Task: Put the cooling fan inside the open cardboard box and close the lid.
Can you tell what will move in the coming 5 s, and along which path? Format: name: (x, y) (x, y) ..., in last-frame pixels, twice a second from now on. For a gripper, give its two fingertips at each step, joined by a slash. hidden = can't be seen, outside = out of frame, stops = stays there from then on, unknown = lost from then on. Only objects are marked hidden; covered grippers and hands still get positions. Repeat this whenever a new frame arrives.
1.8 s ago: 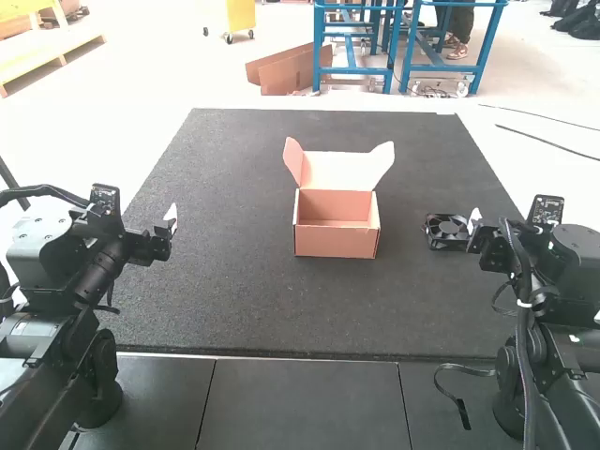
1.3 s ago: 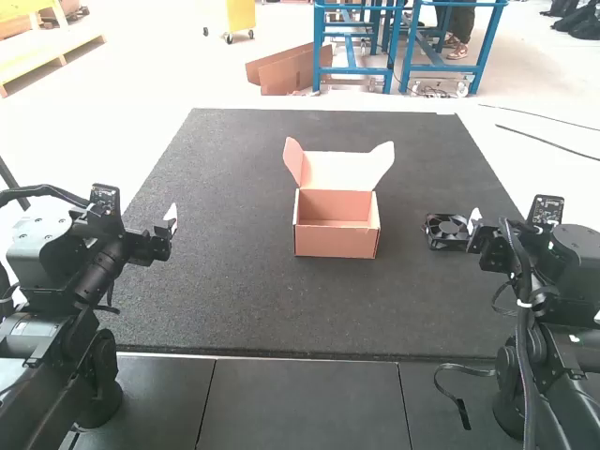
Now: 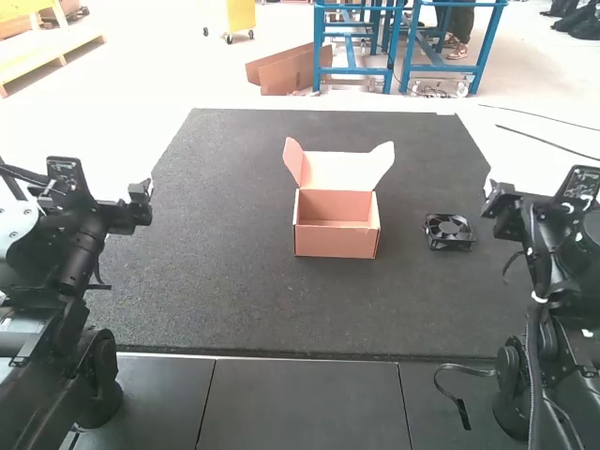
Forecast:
robot's left gripper: (83, 164)/(144, 167) (52, 90)/(121, 93) (88, 95)/(148, 99) (158, 125)/(208, 133) (198, 144)/(243, 156) (205, 152)/(249, 164) (207, 156)/(251, 169) stops
robot's right gripper: (498, 170)/(556, 177) (526, 86)/(587, 100) (507, 68)/(564, 77) (482, 141)/(531, 143) (475, 185)/(520, 183) (473, 219)/(514, 219) (468, 216)/(506, 216) (466, 219)/(503, 220) (468, 229)/(504, 229) (468, 236)/(501, 237) (480, 236)/(480, 236)

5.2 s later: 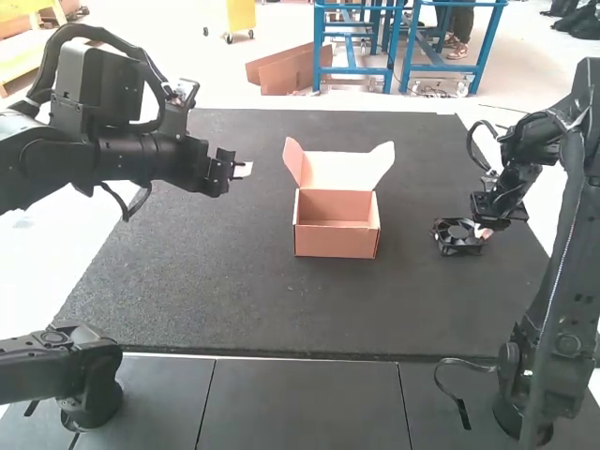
black cooling fan: (459, 236) (465, 195) (441, 174) (380, 176) (335, 199) (325, 192) (330, 202) (331, 218) (332, 228) stops
robot's left gripper: (207, 156)/(251, 169) (208, 160)/(252, 173) (209, 170)/(252, 183) (208, 170)/(251, 184) (201, 172)/(244, 188) (202, 170)/(245, 186) (202, 170)/(245, 185) (203, 165)/(246, 181) (222, 165)/(264, 178) (227, 162)/(269, 168) (222, 153)/(263, 155)
robot's right gripper: (479, 236)/(479, 236) (489, 190)/(489, 190) (478, 174)/(478, 174) (410, 181)/(410, 181) (362, 199)/(362, 199) (349, 193)/(349, 193) (352, 202)/(352, 202) (341, 204)/(362, 211) (349, 132)/(383, 144) (383, 136)/(421, 138) (384, 136)/(423, 136)

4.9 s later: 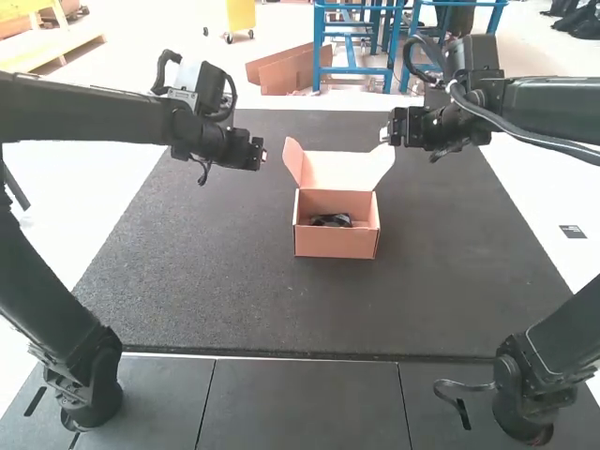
robot's left gripper: (221, 156)/(262, 159) (228, 150)/(267, 152) (235, 151)/(273, 153) (250, 146)/(286, 147) (260, 149)/(295, 151) (259, 151)/(295, 152) stops
robot's right gripper: (384, 138)/(423, 139) (377, 142)/(413, 142) (372, 137)/(408, 138) (379, 141)/(412, 143) (384, 144)/(405, 146) (384, 152)/(398, 153) (385, 154)/(393, 155) (386, 154)/(392, 155) (386, 146)/(391, 147) stops

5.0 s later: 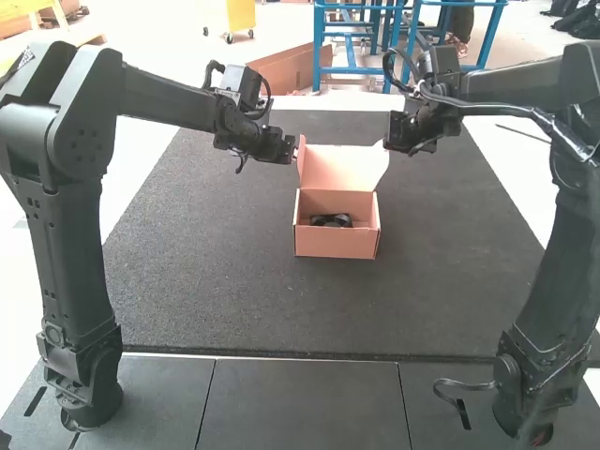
cardboard box with hinged lid: (338, 200) (337, 197) (337, 196) (337, 199) (337, 207) (337, 210) (337, 211) (337, 215) (337, 219) (337, 223) (337, 225)
robot's left gripper: (259, 154)/(294, 156) (259, 160)/(295, 163) (266, 162)/(303, 165) (270, 172)/(307, 177) (266, 198)/(303, 205) (265, 207)/(303, 215) (235, 165)/(276, 169) (260, 134)/(300, 137) (315, 152)/(354, 161) (309, 191)/(346, 203) (310, 207)/(346, 220)
robot's right gripper: (386, 147)/(386, 147) (382, 156)/(382, 156) (384, 168)/(384, 168) (377, 183)/(377, 183) (378, 209)/(378, 209) (371, 222)/(389, 220) (364, 152)/(405, 151) (390, 160)/(434, 157) (403, 180)/(448, 178) (405, 173)/(450, 170) (402, 197)/(445, 194)

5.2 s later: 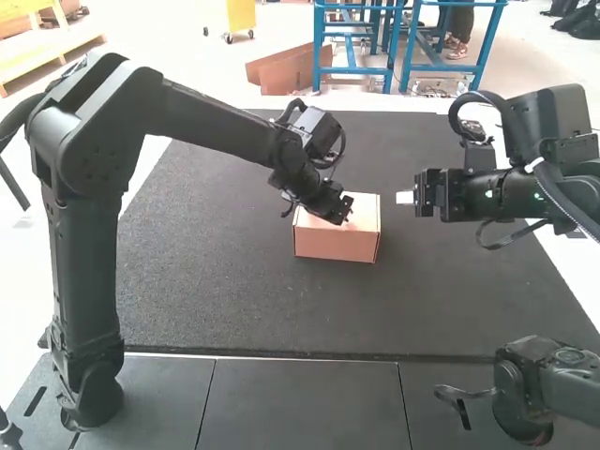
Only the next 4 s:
robot's left gripper: (310, 206)/(346, 219) (272, 123)/(315, 129) (222, 131)/(267, 134) (179, 139)/(226, 141) (146, 143)/(197, 150) (146, 154)/(199, 172) (140, 170)/(192, 185) (119, 199)/(171, 202) (116, 208)/(167, 209)
robot's right gripper: (402, 200)/(445, 197) (401, 201)/(444, 198) (408, 177)/(451, 175) (437, 166)/(484, 166) (468, 149)/(520, 148) (470, 147)/(526, 142) (464, 183)/(519, 178) (484, 206)/(536, 212) (481, 217)/(533, 223)

